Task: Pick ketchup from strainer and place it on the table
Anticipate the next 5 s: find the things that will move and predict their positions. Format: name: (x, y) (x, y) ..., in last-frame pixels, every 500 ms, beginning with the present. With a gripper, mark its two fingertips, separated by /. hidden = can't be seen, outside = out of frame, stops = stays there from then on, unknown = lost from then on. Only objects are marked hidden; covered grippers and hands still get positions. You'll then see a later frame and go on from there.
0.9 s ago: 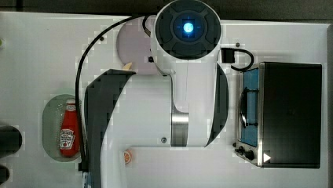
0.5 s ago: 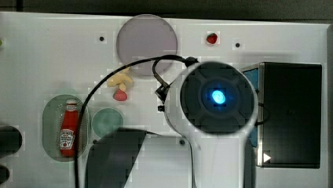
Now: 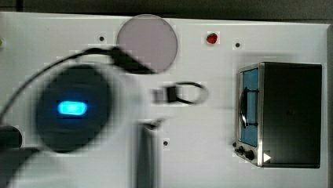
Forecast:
red ketchup bottle: hidden (69, 130) (69, 130) (69, 130) (70, 129) (73, 126) (73, 129) (64, 125) (56, 117) (52, 112) hidden
gripper: (150, 114)/(118, 93) (62, 123)/(29, 119) (42, 139)/(12, 141) (64, 133)/(39, 134) (78, 137)/(56, 137) (80, 133)/(60, 131) (78, 136)/(63, 134) (50, 140)/(31, 136) (31, 141)/(10, 138) (81, 106)/(61, 98) (148, 87)/(130, 75)

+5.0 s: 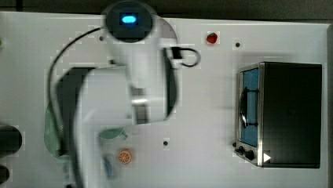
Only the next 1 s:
gripper: (152, 87)/(135, 75) (188, 95)/(173, 83) (190, 107)/(177, 96)

